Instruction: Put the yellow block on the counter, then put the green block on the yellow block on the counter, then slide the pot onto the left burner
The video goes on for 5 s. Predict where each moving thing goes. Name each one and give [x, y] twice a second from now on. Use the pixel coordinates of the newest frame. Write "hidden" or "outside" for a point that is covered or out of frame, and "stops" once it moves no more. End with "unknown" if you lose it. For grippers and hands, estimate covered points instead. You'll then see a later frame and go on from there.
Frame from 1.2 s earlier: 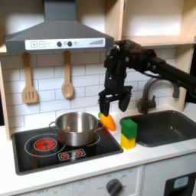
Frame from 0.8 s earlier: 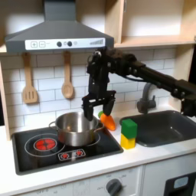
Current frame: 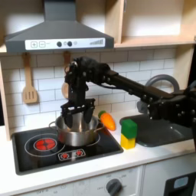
silver metal pot: [77, 129] [77, 129] [75, 131] [70, 134] [65, 136] [60, 137] [57, 137] stops
gripper: [77, 122] [77, 129] [76, 131] [62, 130] [52, 131] [48, 130] [53, 133] [74, 126] [94, 121] [124, 127] [139, 132]

